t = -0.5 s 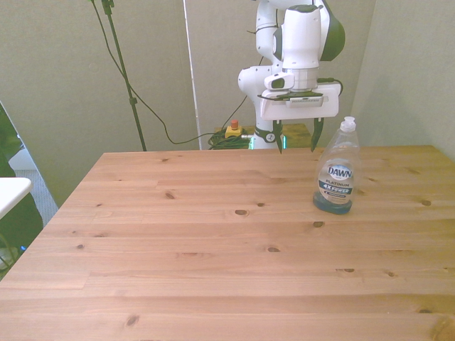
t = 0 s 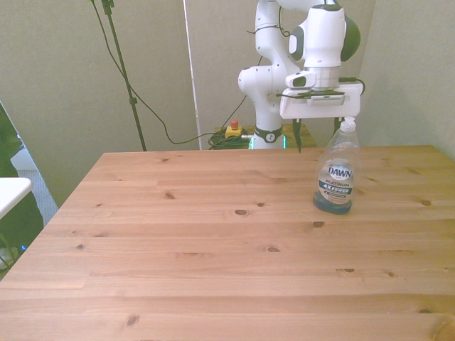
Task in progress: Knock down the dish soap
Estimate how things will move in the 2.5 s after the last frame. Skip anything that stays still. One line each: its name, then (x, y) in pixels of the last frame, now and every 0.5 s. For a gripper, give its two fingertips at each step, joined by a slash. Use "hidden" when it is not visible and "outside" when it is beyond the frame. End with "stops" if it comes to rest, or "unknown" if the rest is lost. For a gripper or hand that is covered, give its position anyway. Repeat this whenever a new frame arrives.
clear Dawn dish soap bottle: (339, 170) (339, 170) (339, 170) (339, 172) (331, 191) (311, 244)
gripper: (299, 149)/(328, 148) (320, 152)/(347, 152) (333, 154)/(348, 155) (342, 155)/(344, 155) (330, 174)/(330, 174) (317, 212)/(317, 212)

